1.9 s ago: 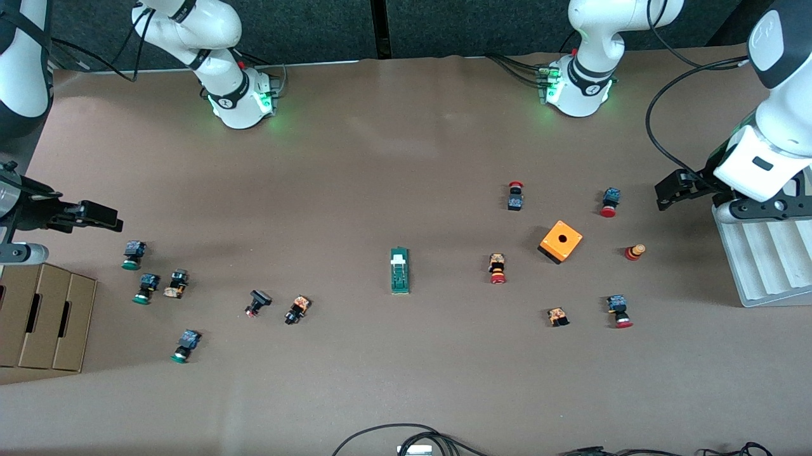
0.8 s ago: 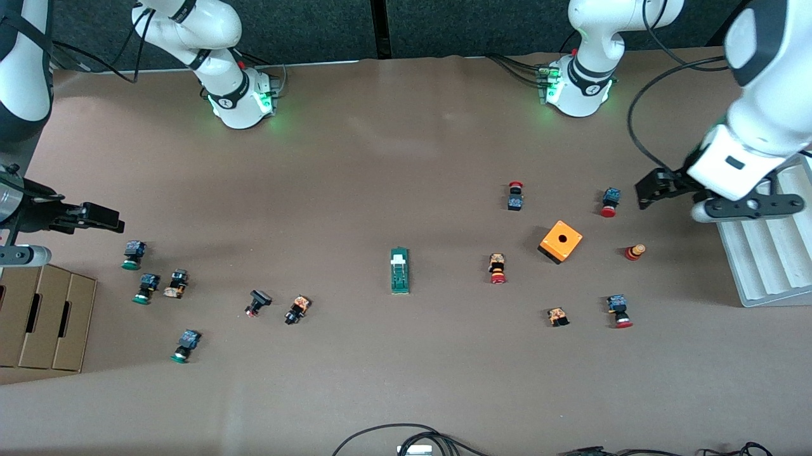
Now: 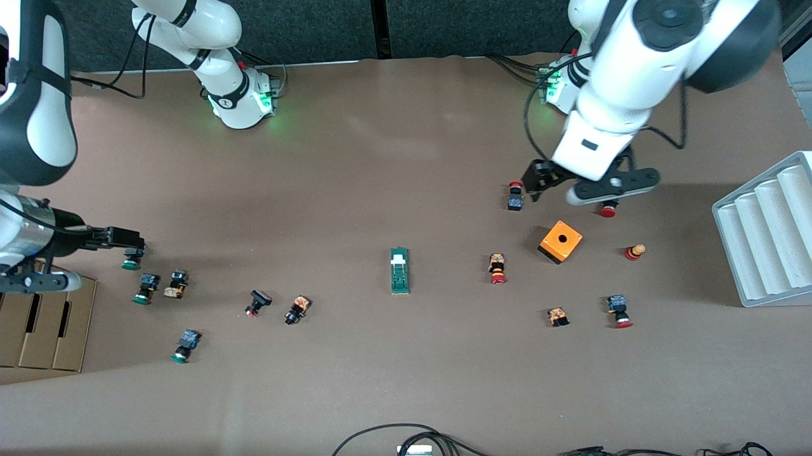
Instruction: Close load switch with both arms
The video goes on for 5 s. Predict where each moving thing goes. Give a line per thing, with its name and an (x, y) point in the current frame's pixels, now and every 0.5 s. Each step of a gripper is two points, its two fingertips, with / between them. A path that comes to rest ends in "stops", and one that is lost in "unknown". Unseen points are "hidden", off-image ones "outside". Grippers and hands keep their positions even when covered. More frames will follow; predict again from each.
robot's left gripper: (533, 199)/(579, 190) (474, 207)/(518, 195) (421, 221)/(460, 209) (395, 235)/(432, 227) (385, 244)/(419, 239) (382, 248)/(415, 246) (381, 253)/(413, 252) (384, 260)/(412, 260) (384, 257)/(411, 256) stops
robot's right gripper: (100, 246)/(142, 245) (118, 261)/(158, 259) (124, 269)/(164, 262) (132, 270)/(172, 262) (132, 272)/(172, 261) (136, 273)/(175, 260) (145, 275)/(184, 258) (220, 280)/(253, 255) (296, 286)/(320, 257) (332, 283)/(352, 252) (366, 279)/(381, 248)

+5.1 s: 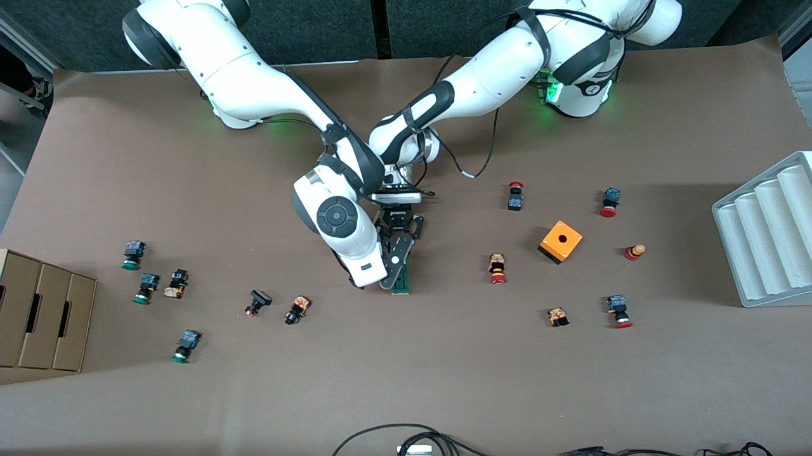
robot's right gripper: (369, 278)/(383, 247) (368, 279)/(382, 248) (373, 281)/(387, 250) (382, 280)/(394, 249) (386, 284)/(394, 253) (397, 282)/(403, 251) stops

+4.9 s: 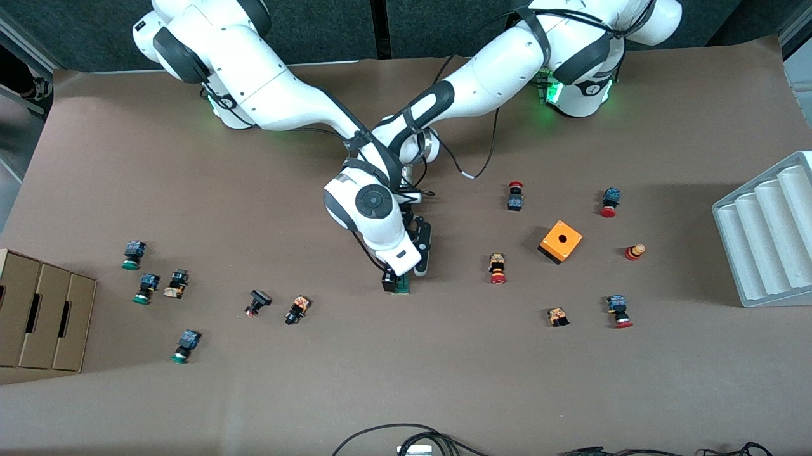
robot's right gripper: (395, 285)/(399, 256) (396, 283)/(400, 257) (398, 283)/(401, 256) (398, 283)/(402, 257) (400, 281)/(402, 257) (400, 283)/(402, 260) (400, 285)/(402, 261) (400, 284)/(402, 265) (401, 282)/(403, 268) stops

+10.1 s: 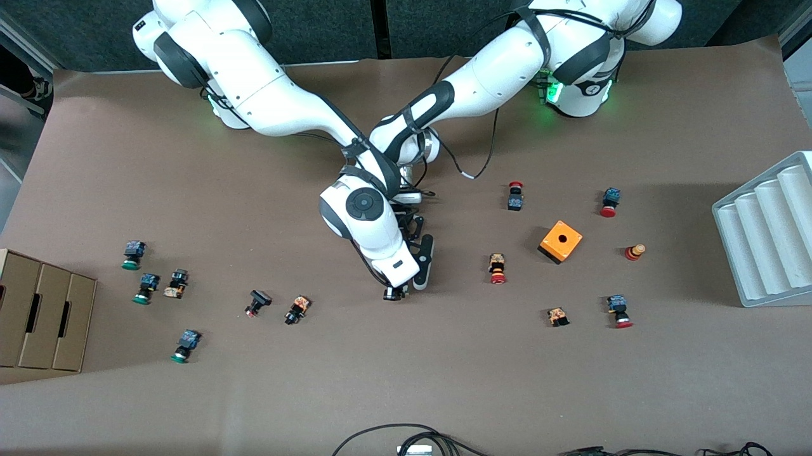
robot's left gripper: (391, 257)/(407, 256) (391, 257)/(407, 256) (391, 257)/(407, 256) (391, 257)/(407, 257) (391, 257)/(407, 256) (391, 257)/(407, 257) (381, 256)/(412, 255) (382, 253)/(414, 251) (382, 244)/(414, 240) (384, 233)/(416, 231) (395, 234)/(426, 234)
robot's right gripper: (402, 296)/(404, 284) (402, 297)/(405, 285) (403, 297)/(405, 286) (402, 298)/(405, 285) (401, 308)/(408, 279) (398, 307)/(411, 274) (366, 297)/(392, 263) (307, 295)/(342, 266) (238, 296)/(276, 272) (167, 302)/(211, 284) (108, 276)/(153, 264)

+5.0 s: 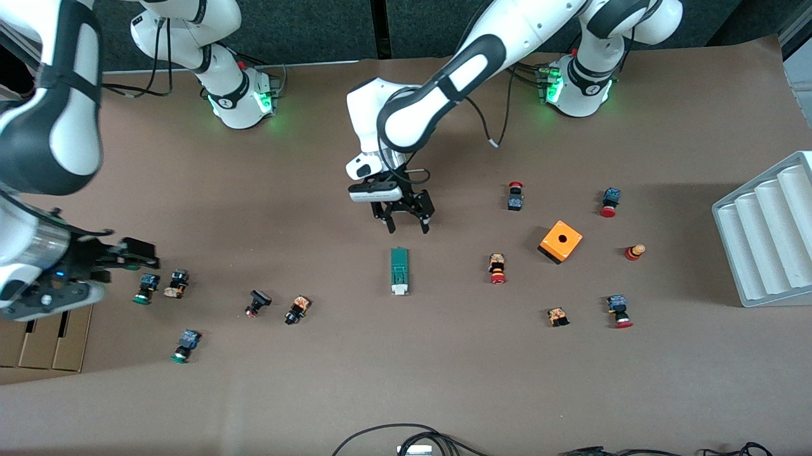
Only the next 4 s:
robot's left gripper: (394, 234)/(425, 234) (410, 233)/(442, 239) (426, 240)/(463, 252) (490, 242)/(536, 255) (541, 228)/(589, 235) (578, 228)/(629, 233) (617, 235)/(669, 238) (636, 226)/(690, 228) (669, 210)/(722, 209)
robot's right gripper: (113, 278)/(157, 266) (69, 271)/(117, 262) (69, 272)/(116, 264) (78, 268)/(123, 267) (70, 254)/(117, 254) (68, 249)/(116, 247) (67, 248)/(115, 247) (72, 246)/(119, 244) (73, 245)/(120, 244)

